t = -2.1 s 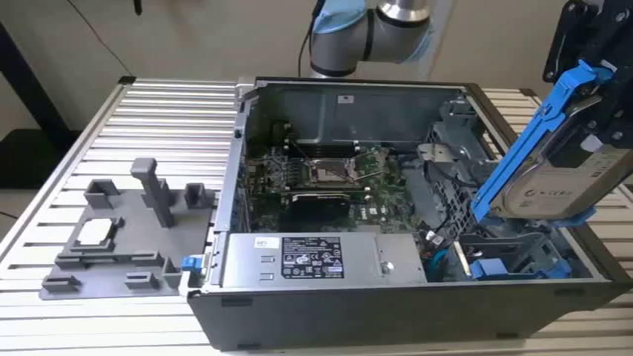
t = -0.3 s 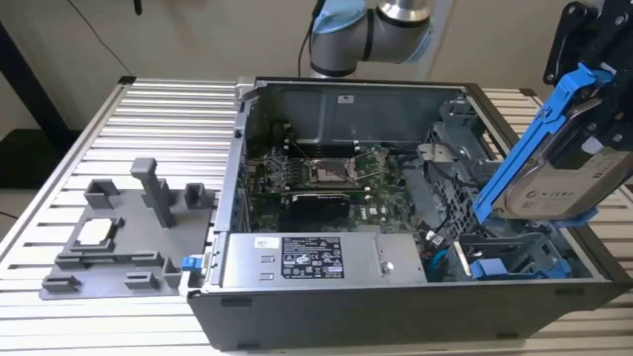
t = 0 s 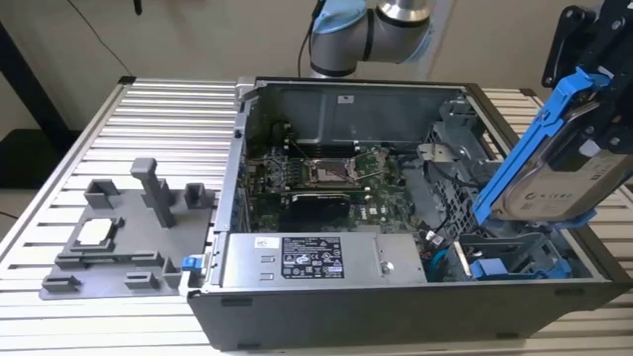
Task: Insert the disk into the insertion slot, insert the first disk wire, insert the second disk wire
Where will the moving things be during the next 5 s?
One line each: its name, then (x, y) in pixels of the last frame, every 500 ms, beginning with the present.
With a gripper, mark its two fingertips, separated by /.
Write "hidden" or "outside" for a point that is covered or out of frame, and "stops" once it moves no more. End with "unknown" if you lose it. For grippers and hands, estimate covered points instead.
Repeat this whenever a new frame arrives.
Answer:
hard disk in blue caddy: (572, 154) (570, 159) (568, 164) (567, 169) (564, 174) (561, 180) (557, 186) (554, 190) (552, 194) (549, 198) (547, 201)
gripper: (545, 149)/(561, 168) (543, 153)/(559, 172) (542, 157)/(557, 176) (542, 161)/(558, 180) (541, 166)/(556, 185) (538, 171)/(552, 190) (535, 176)/(549, 194) (532, 180)/(546, 199) (530, 185)/(544, 204) (529, 189)/(543, 207) (527, 191)/(540, 209)

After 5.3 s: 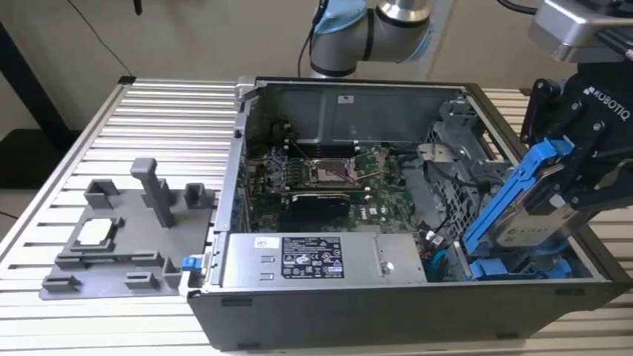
hard disk in blue caddy: (545, 204) (543, 207) (541, 211) (538, 216) (534, 220) (530, 225) (526, 230) (522, 234) (516, 242) (509, 250) (502, 258)
gripper: (525, 192)/(538, 211) (522, 195)/(535, 213) (521, 197)/(533, 215) (518, 201)/(530, 219) (514, 206)/(526, 224) (510, 212)/(522, 230) (507, 216)/(518, 234) (504, 220)/(515, 238) (502, 222)/(513, 240) (501, 219)/(515, 243) (504, 215)/(518, 239)

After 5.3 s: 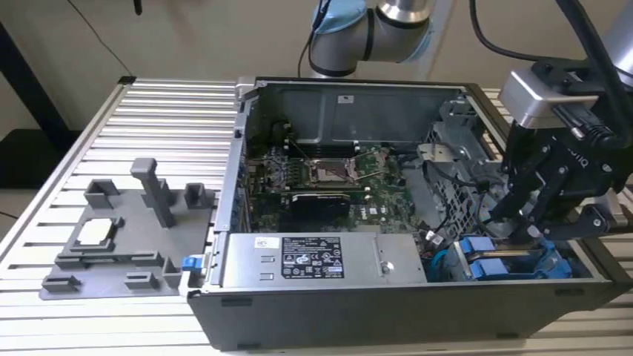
gripper: (505, 214)/(520, 238) (516, 213)/(532, 237) (527, 211)/(544, 234) (529, 208)/(545, 231) (529, 207)/(546, 230) (528, 206)/(545, 229) (533, 204)/(550, 227) (537, 203)/(555, 225) (539, 200)/(556, 222) stops

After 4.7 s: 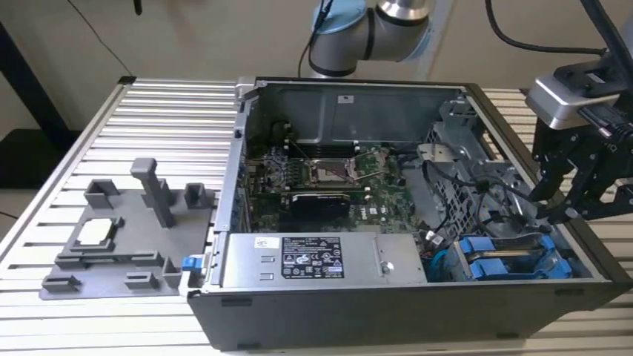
gripper: (540, 198)/(558, 219) (540, 197)/(558, 218) (540, 197)/(558, 217) (540, 197)/(558, 217) (541, 198)/(559, 218) (541, 200)/(561, 219) (540, 198)/(559, 218) (542, 200)/(557, 216) (546, 205)/(552, 211) (547, 206)/(553, 212) (548, 210)/(554, 216)

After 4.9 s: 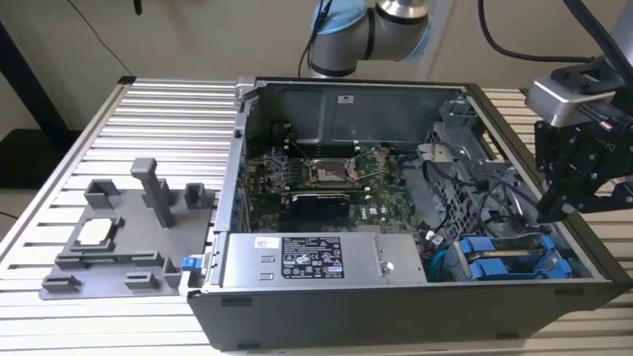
gripper: (548, 210)/(554, 216) (546, 212)/(552, 218) (542, 214)/(548, 220) (538, 216)/(544, 222) (535, 218)/(540, 225) (533, 221)/(538, 227) (533, 223)/(538, 229) (533, 224)/(538, 231) stops

